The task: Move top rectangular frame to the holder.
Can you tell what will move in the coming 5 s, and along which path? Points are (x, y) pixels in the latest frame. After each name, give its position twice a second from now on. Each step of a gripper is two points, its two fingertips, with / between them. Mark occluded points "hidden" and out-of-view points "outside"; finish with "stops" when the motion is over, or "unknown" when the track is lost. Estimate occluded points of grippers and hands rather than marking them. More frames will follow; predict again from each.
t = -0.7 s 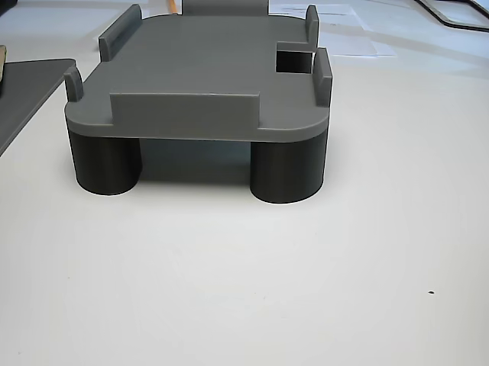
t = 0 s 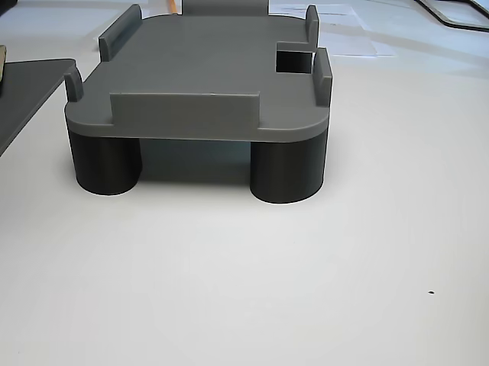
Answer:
black rectangular frame with beige tape: (2, 63) (2, 63) (2, 63) (2, 63) (2, 63) (3, 56) (4, 46) (4, 36) hidden hidden (151, 4)

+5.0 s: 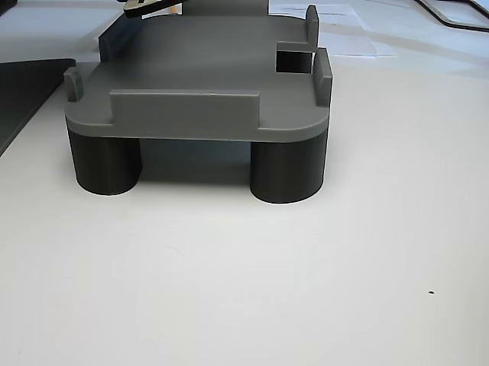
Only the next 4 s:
black rectangular frame with beige tape: (151, 4) (204, 11) (221, 19) (214, 28) (209, 39) (207, 54) stops
black robot gripper: outside (109, 44)/(127, 40) (104, 49)/(123, 44) (96, 56)/(116, 52) (83, 59)/(112, 56) (61, 58)/(115, 55) outside outside outside

